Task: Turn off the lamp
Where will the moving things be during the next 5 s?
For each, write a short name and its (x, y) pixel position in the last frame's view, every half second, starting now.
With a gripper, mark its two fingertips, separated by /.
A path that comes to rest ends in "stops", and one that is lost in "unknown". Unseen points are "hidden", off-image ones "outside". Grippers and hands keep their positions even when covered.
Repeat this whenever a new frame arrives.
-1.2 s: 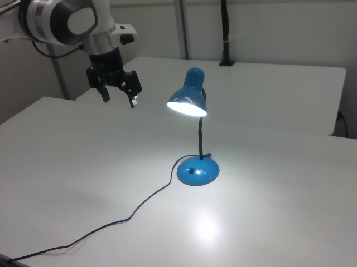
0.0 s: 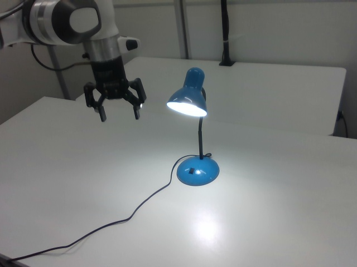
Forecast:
gripper: (137, 118)/(107, 121) (149, 147)/(135, 149) (162, 175)/(162, 175) (173, 167)/(173, 167) (183, 167)/(183, 167) (193, 165)/(192, 165) (194, 167)/(194, 167) (195, 168)/(195, 168) (194, 171)/(194, 171) stops

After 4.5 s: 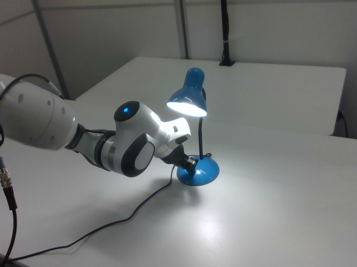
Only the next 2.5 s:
gripper: (194, 171)/(194, 171) (193, 173)/(193, 172) (187, 182)/(187, 182) (173, 178)/(162, 176) (151, 130)/(126, 124) (135, 107)/(110, 100)

